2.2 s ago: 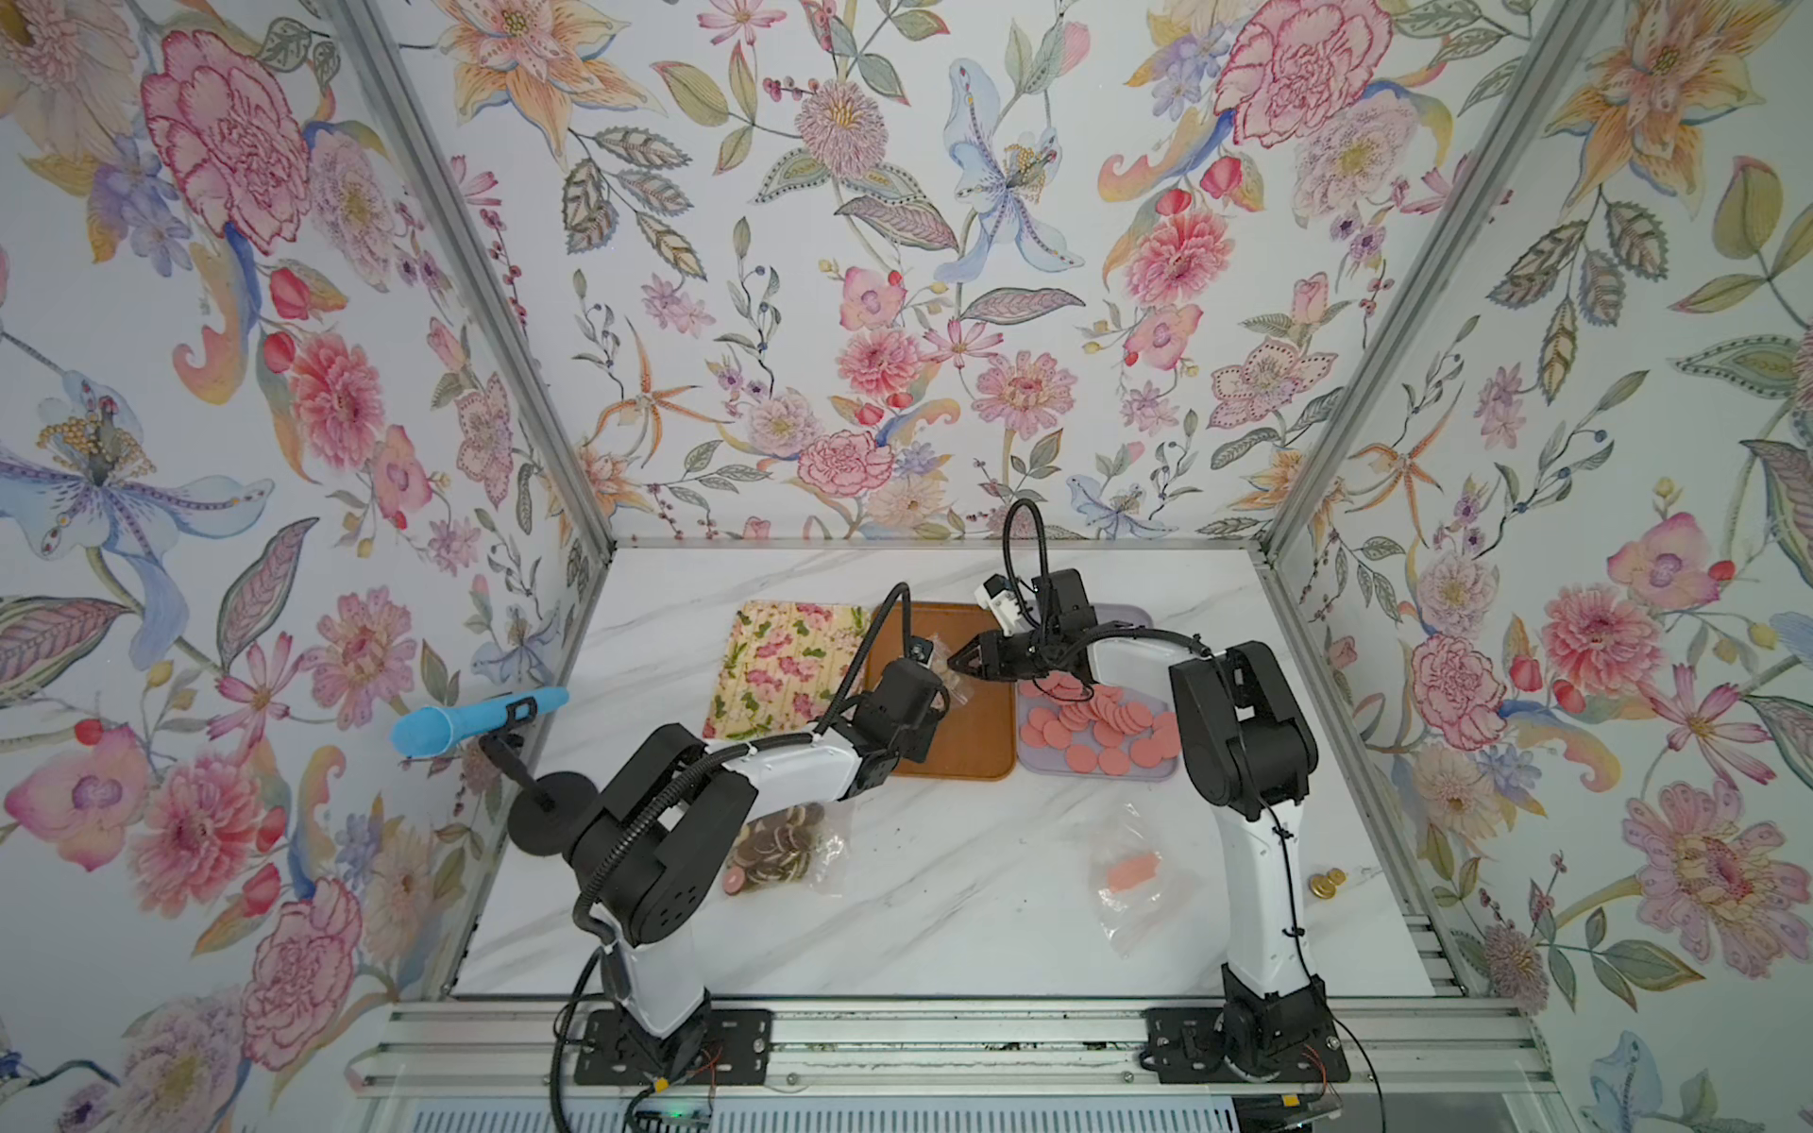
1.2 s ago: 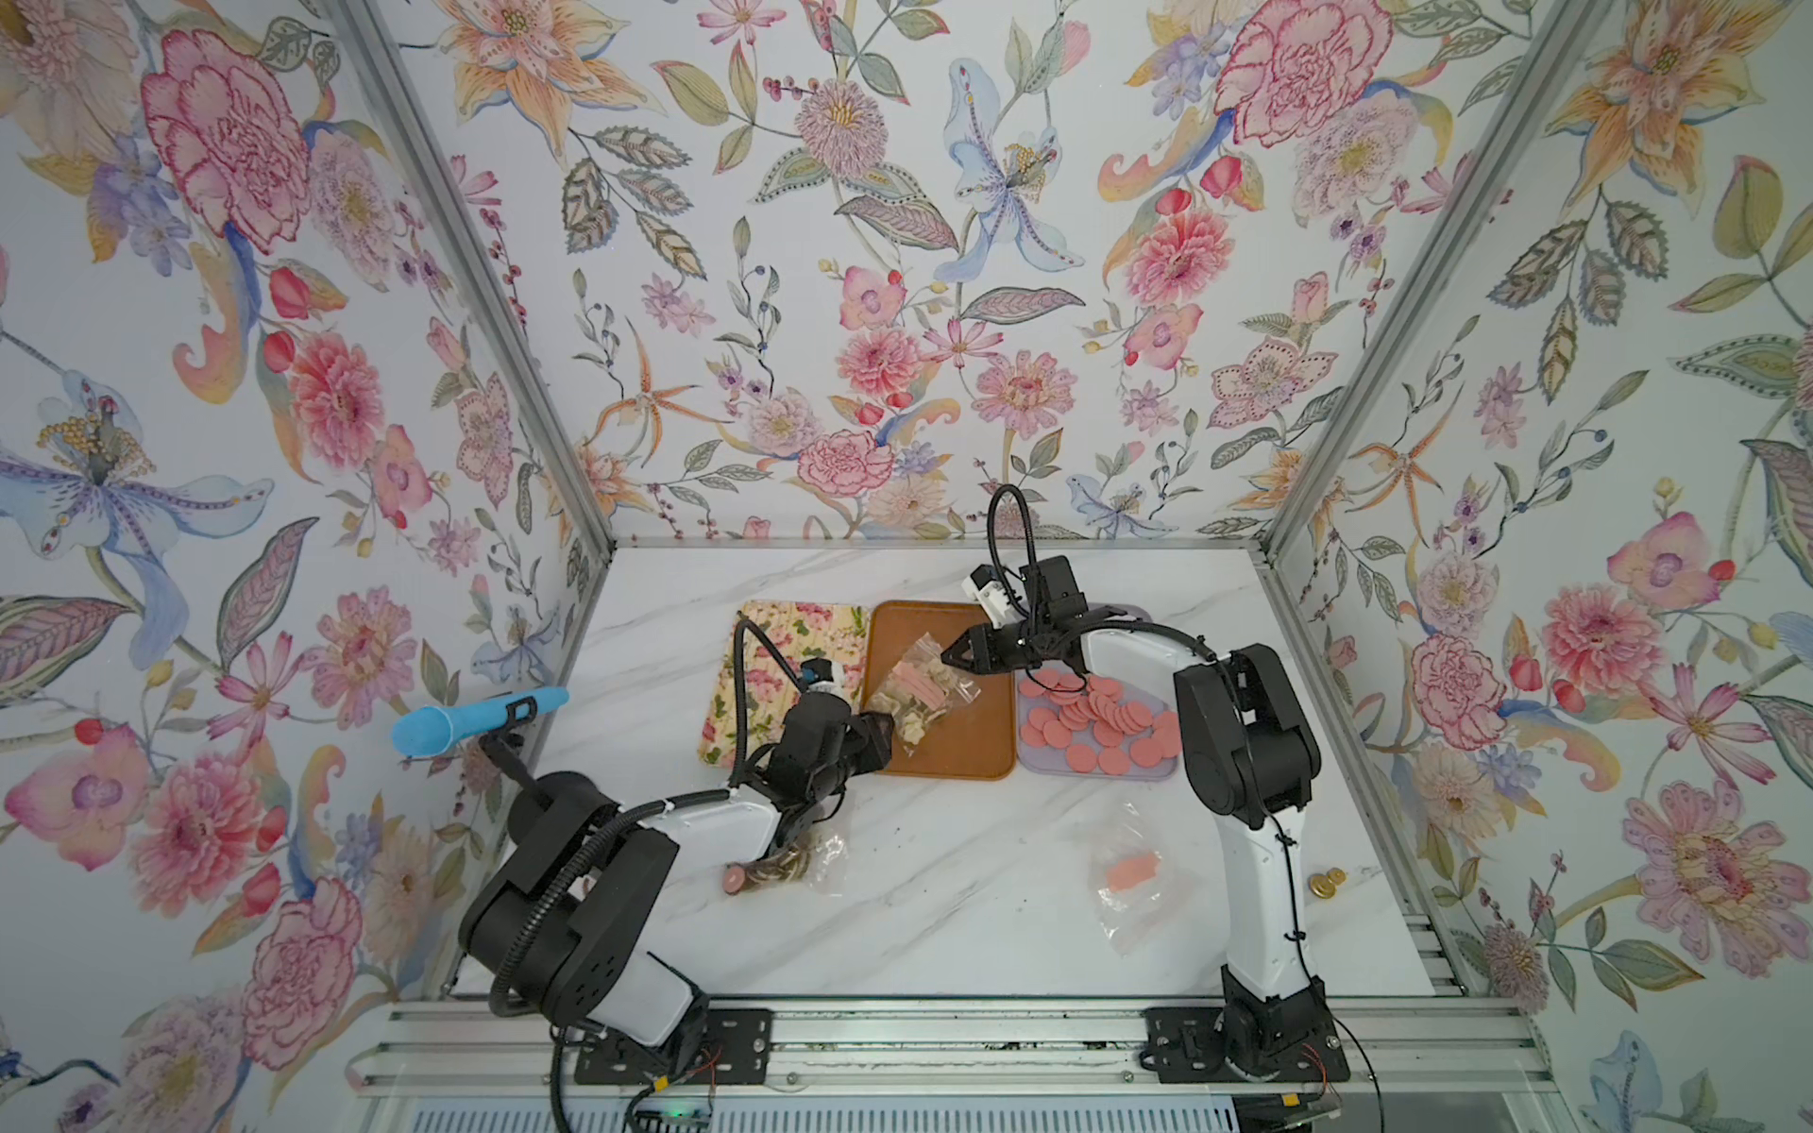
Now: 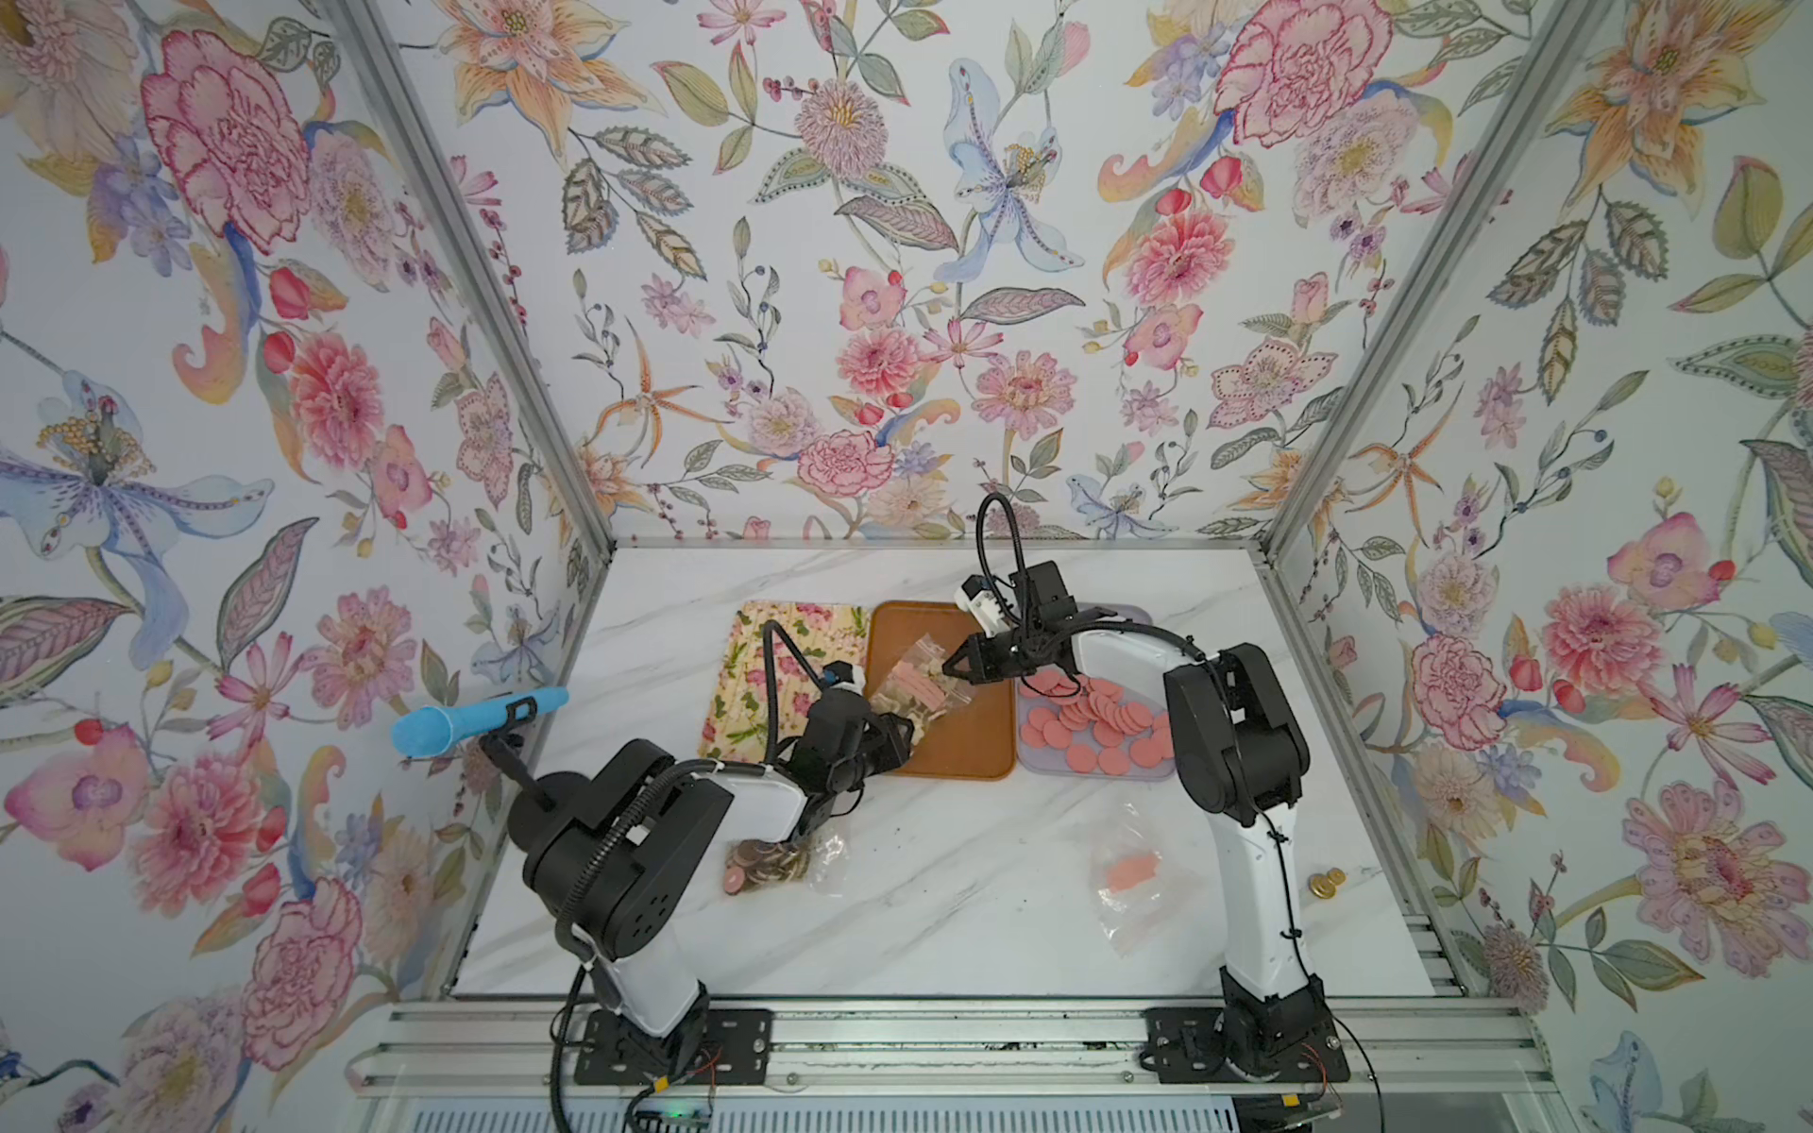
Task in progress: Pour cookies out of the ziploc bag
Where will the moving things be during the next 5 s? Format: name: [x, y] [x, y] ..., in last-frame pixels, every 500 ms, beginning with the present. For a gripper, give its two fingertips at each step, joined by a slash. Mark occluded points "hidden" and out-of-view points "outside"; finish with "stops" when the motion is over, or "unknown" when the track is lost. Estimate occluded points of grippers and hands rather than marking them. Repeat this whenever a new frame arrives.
clear ziploc bag for star cookies: [918, 685] [922, 681] [925, 676] [929, 671] [941, 683] [943, 683] [943, 675] stops
beige star cookies: [909, 700] [914, 692] [919, 685] [924, 677] [935, 688] [935, 688] [940, 680] stops
robot's left gripper: [891, 733]/[912, 725] [903, 731]/[903, 731] [909, 704]/[909, 704] [922, 659]/[922, 659] [927, 647]/[927, 647] [942, 648]/[942, 648] stops

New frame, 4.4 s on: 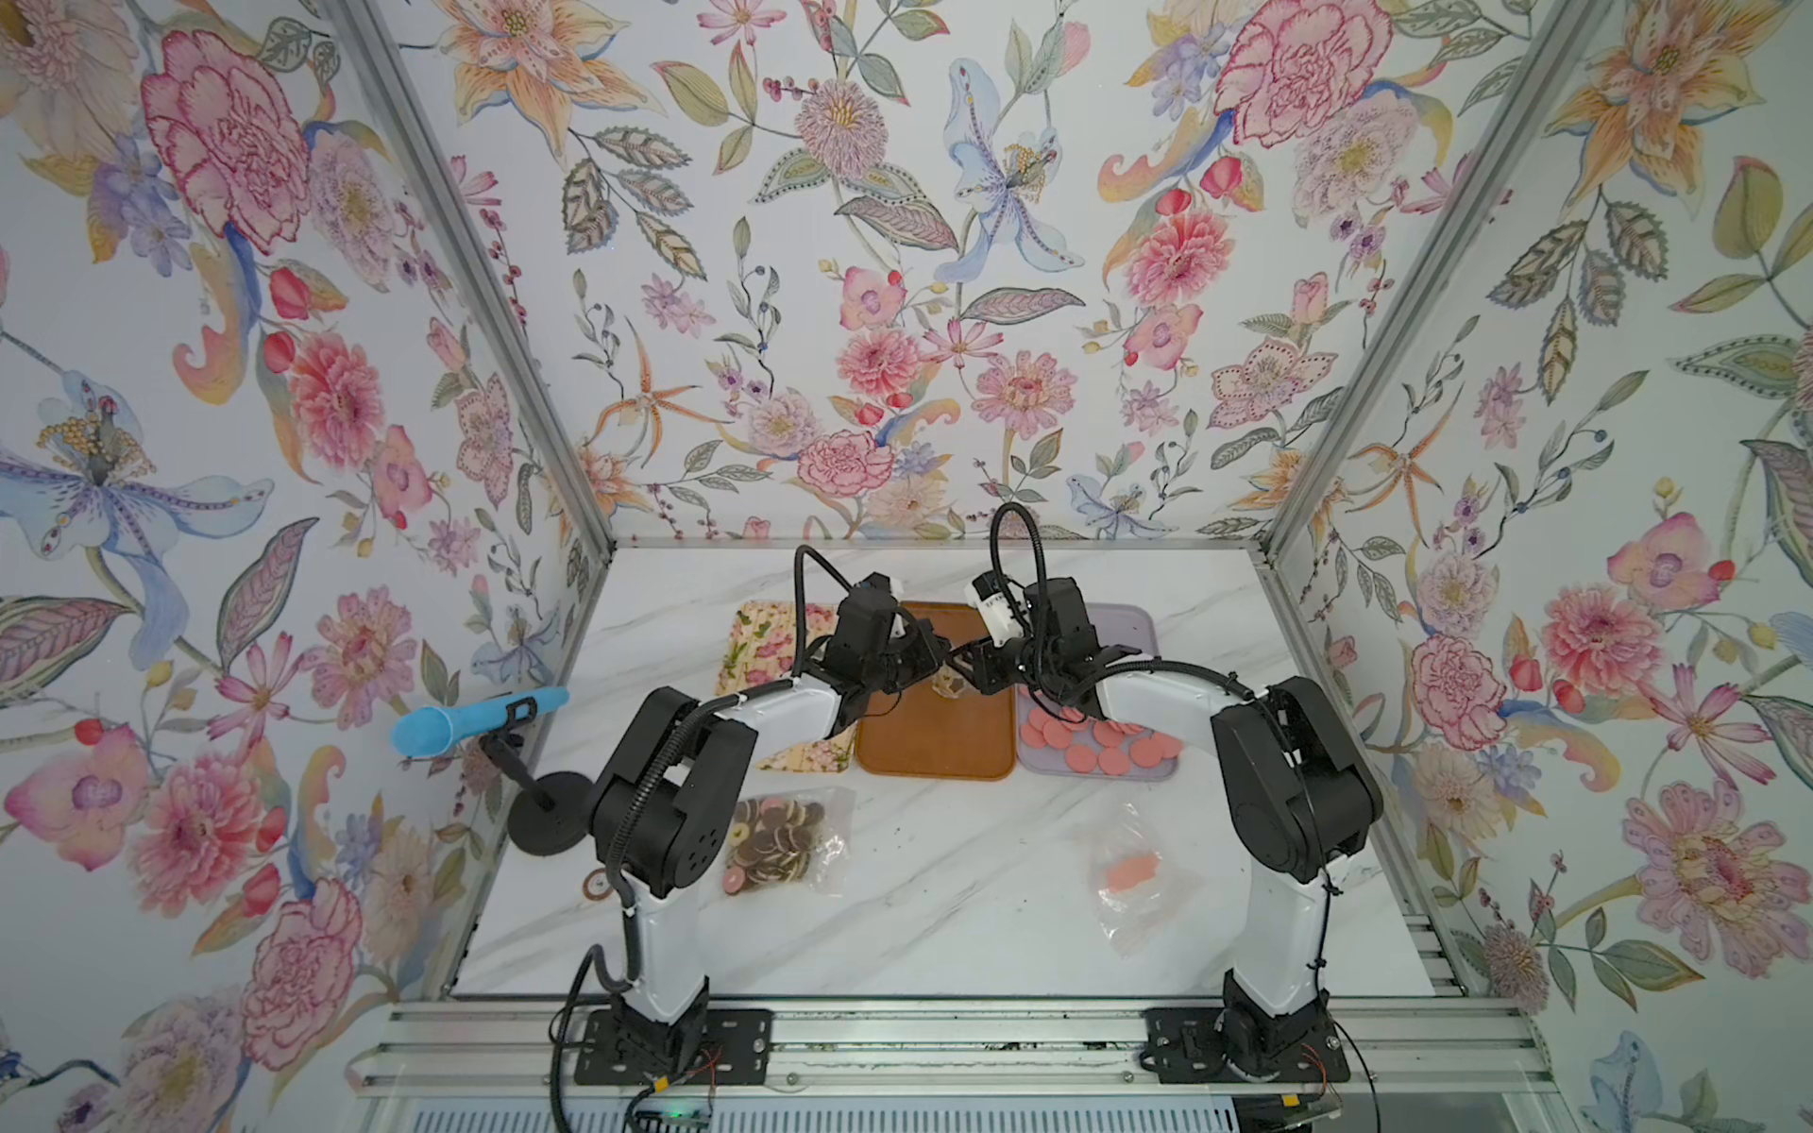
robot's left gripper: [950, 644]/[950, 644] [948, 646]/[950, 645] [895, 670]/[917, 668] [911, 712]/[938, 709] [928, 689]/[952, 684] [943, 680]/[943, 680] [933, 665]/[933, 665] [922, 679]/[922, 679] [923, 675]/[923, 675] [927, 662]/[927, 662] [930, 651]/[930, 651]

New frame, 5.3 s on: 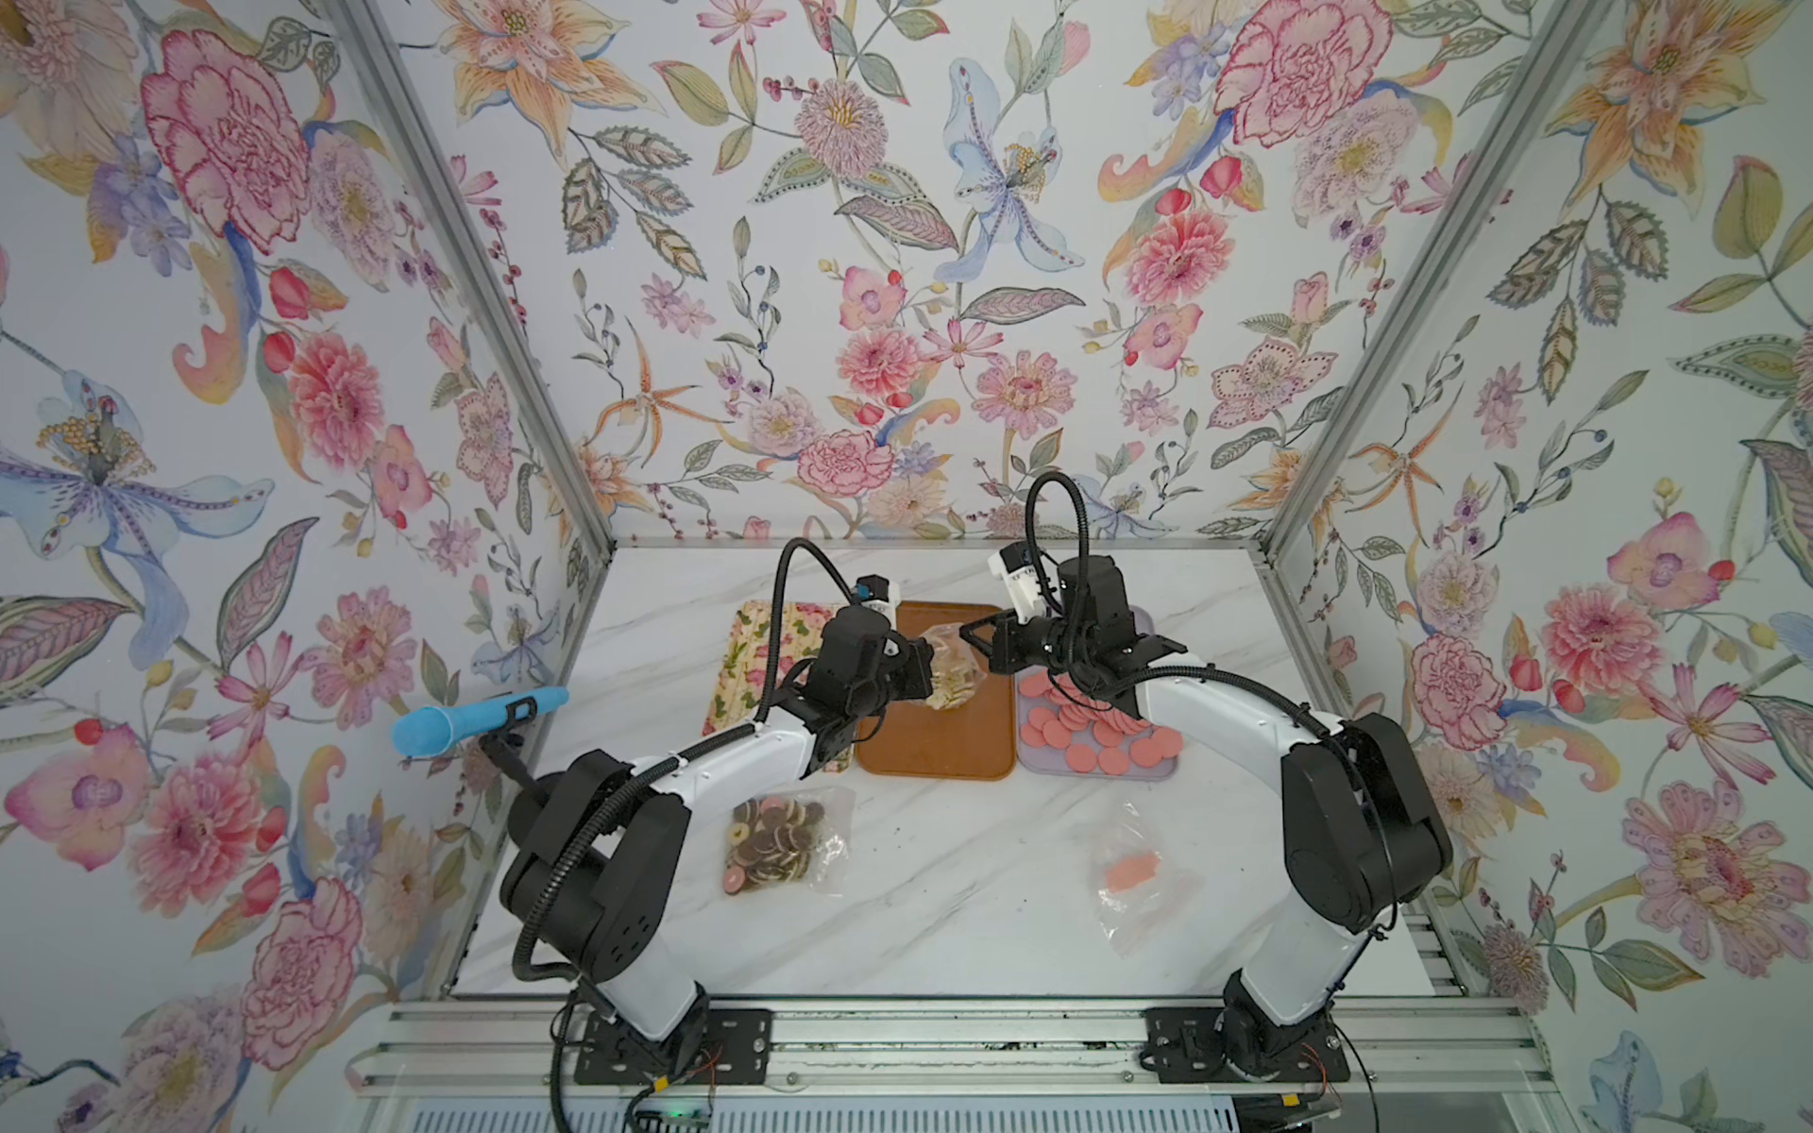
robot's left gripper: [929, 649]/[929, 649] [924, 659]/[927, 658] [925, 656]/[925, 656] [907, 650]/[907, 650] [907, 630]/[907, 630] [901, 635]/[901, 635] [864, 636]/[889, 634] [873, 647]/[901, 646] [891, 651]/[909, 649] [904, 636]/[908, 635] [914, 615]/[914, 615]

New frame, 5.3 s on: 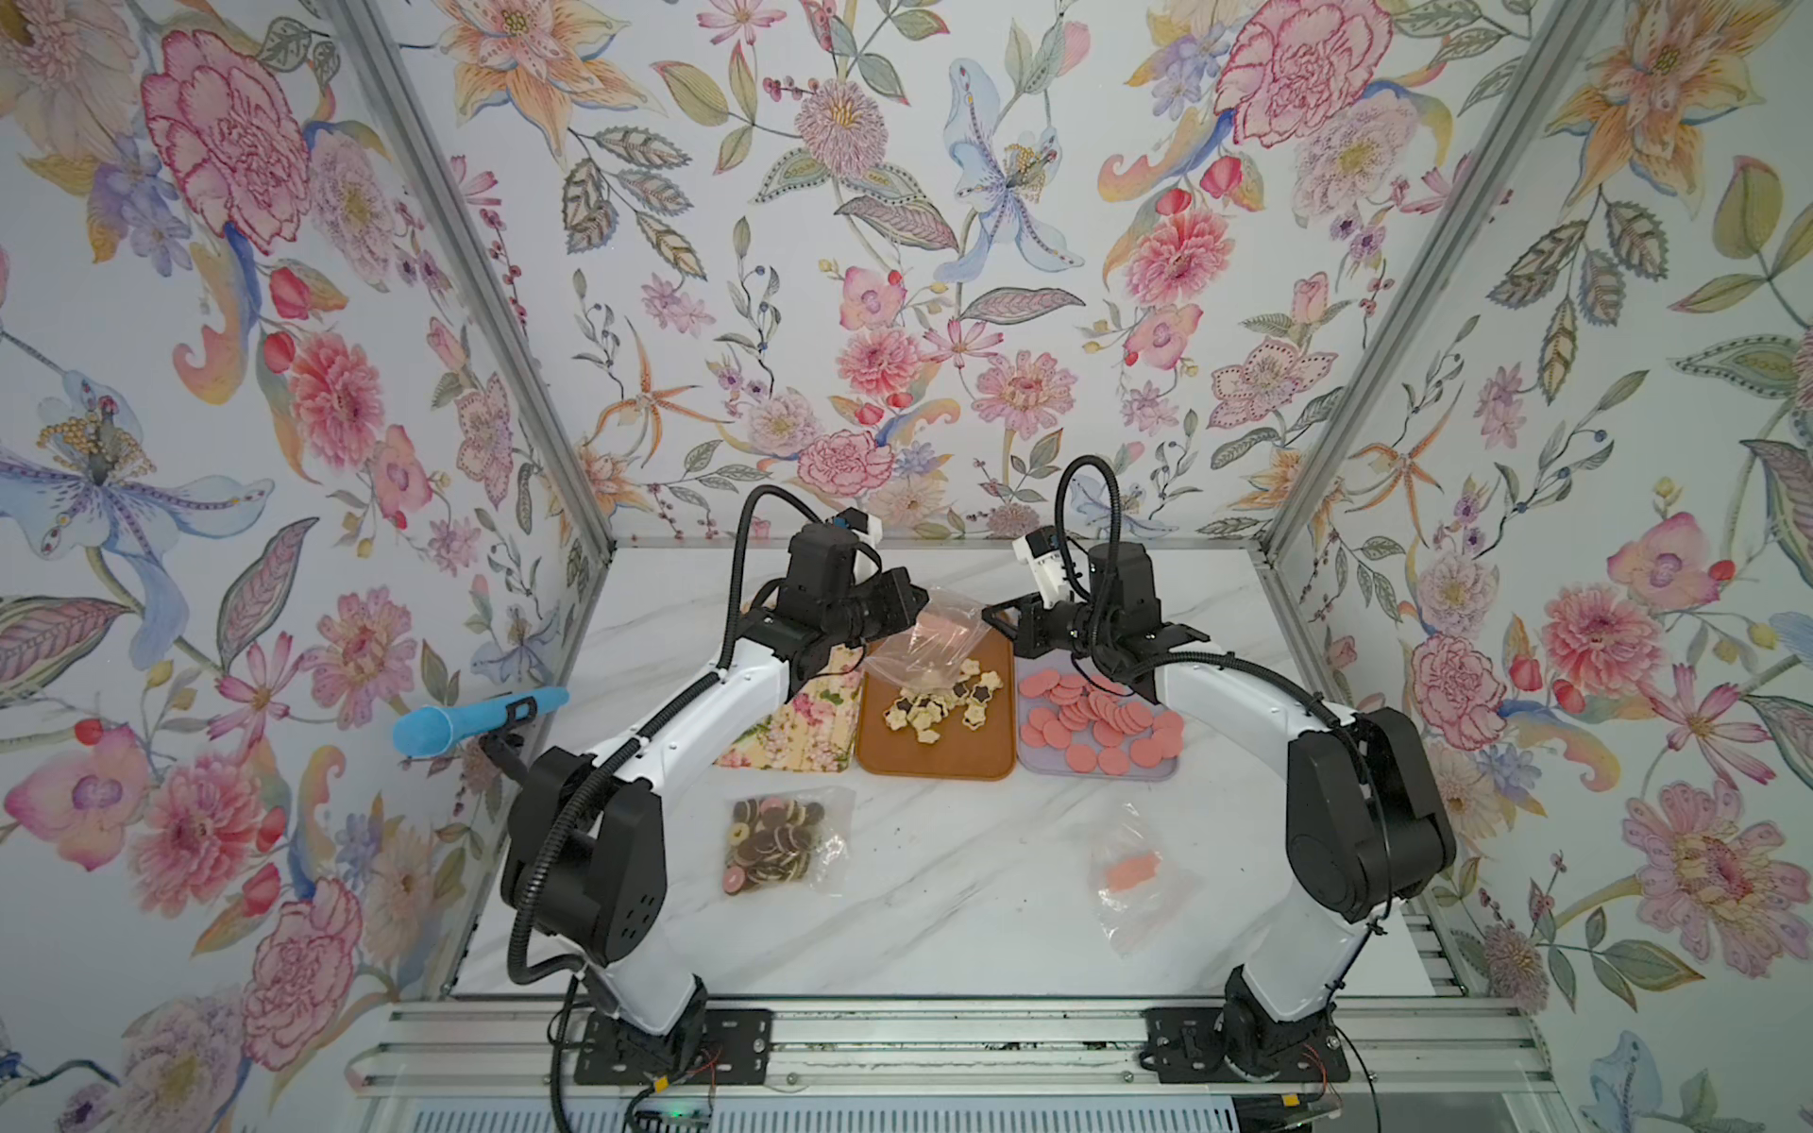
clear ziploc bag for star cookies: [926, 646] [941, 649] [951, 667] [983, 725] [1010, 808] [1007, 854] [997, 887] [994, 878] [986, 863] [980, 847] [997, 855]
robot's left gripper: [925, 595]/[925, 595] [921, 613]/[921, 613] [921, 624]/[921, 624] [945, 725]/[945, 725] [985, 837]/[985, 837] [903, 826]/[924, 830] [854, 824]/[879, 826] [857, 833]/[882, 834] [856, 822]/[882, 824] [861, 795]/[889, 796] [825, 793]/[856, 792]
robot's right gripper: [984, 614]/[984, 614] [983, 610]/[983, 610] [983, 610]/[984, 610] [1006, 675]/[1006, 675] [1056, 781]/[1056, 781] [1019, 816]/[1019, 816] [981, 868]/[981, 868] [938, 851]/[949, 846] [950, 838]/[976, 827] [924, 870]/[949, 860] [976, 869]/[1003, 862]

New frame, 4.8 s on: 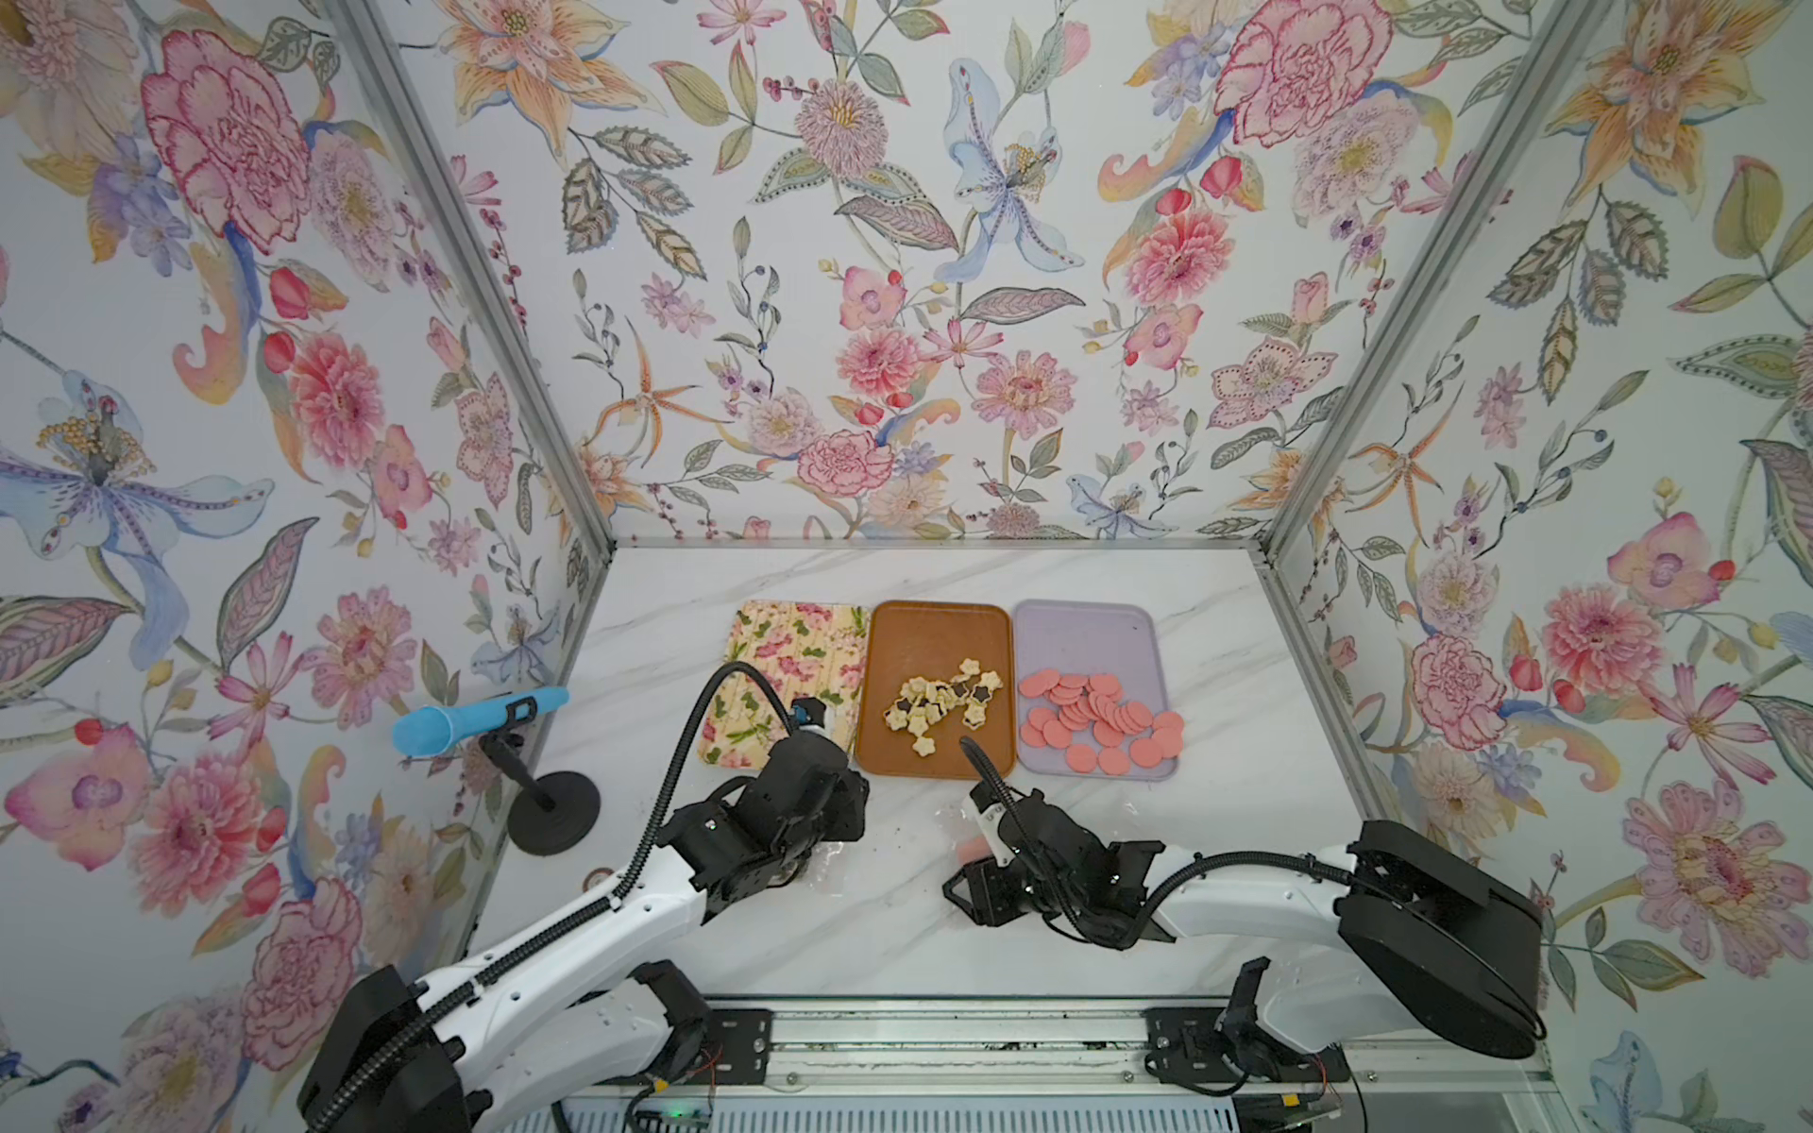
ziploc bag of dark round cookies: [785, 841] [785, 841] [785, 841] [785, 841] [785, 841] [785, 841] [785, 841] [785, 841] [794, 836] [839, 810] [893, 810]
robot's left gripper: [836, 788]/[866, 787] [816, 800]/[848, 800] [843, 817]/[870, 823] [841, 835]/[872, 841] [842, 836]/[873, 842] [830, 843]/[862, 846] [822, 848]/[855, 851] [830, 848]/[848, 848] [831, 850]/[831, 850] [863, 814]/[863, 814] [894, 803]/[894, 803]
robot's right gripper: [945, 891]/[970, 882] [979, 815]/[1011, 806] [921, 826]/[962, 805] [956, 815]/[1001, 794] [963, 813]/[1010, 791] [962, 814]/[1009, 792] [959, 820]/[1005, 798] [959, 820]/[1005, 798] [954, 820]/[1000, 798] [938, 824]/[979, 796] [931, 819]/[967, 781]

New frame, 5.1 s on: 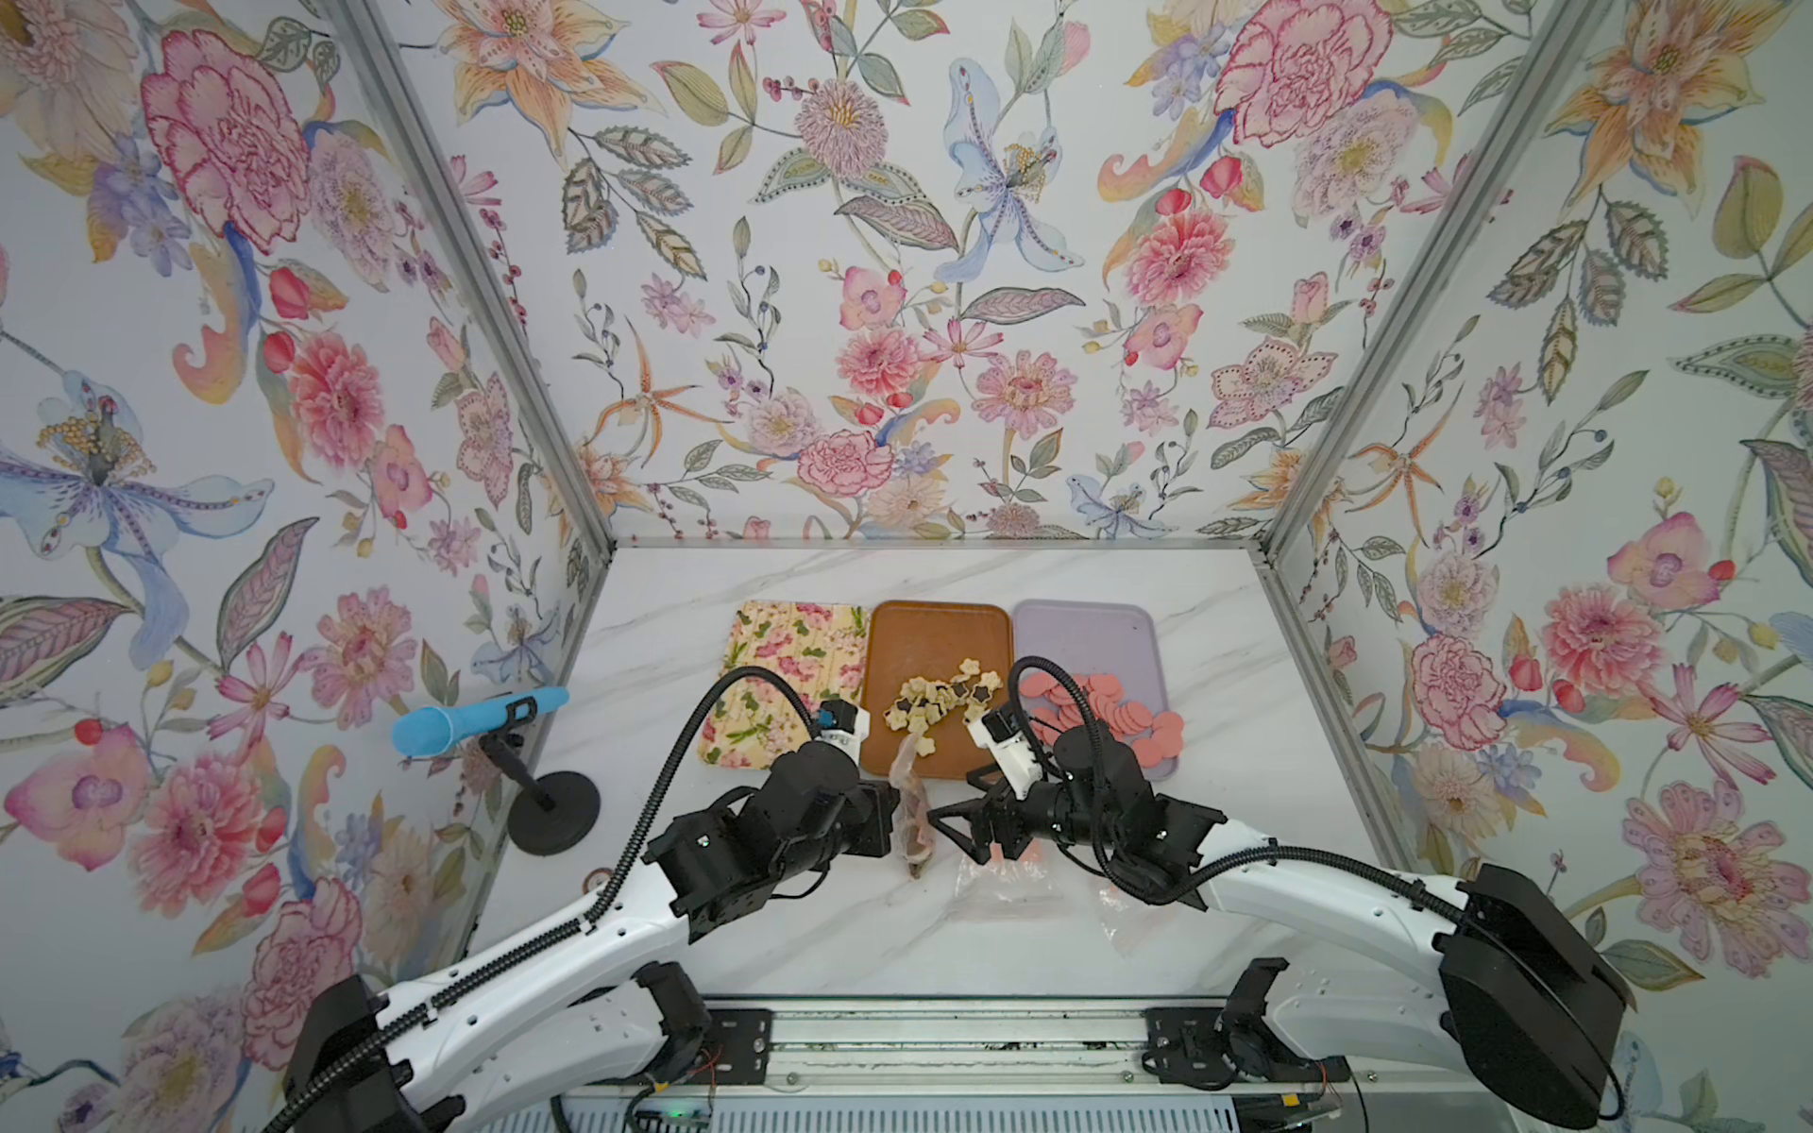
robot's left gripper: [898, 797]/[898, 797] [888, 815]/[888, 815] [891, 808]/[891, 808] [891, 808]/[891, 808] [889, 807]/[889, 807] [887, 807]/[887, 807] [848, 790]/[881, 792] [829, 797]/[871, 810] [867, 788]/[902, 807] [889, 795]/[899, 801] [887, 797]/[887, 797]
robot's right gripper: [930, 817]/[966, 779] [919, 829]/[951, 789] [893, 829]/[922, 785] [883, 833]/[900, 798] [878, 825]/[889, 802] [881, 813]/[881, 812] [889, 804]/[889, 803] stops

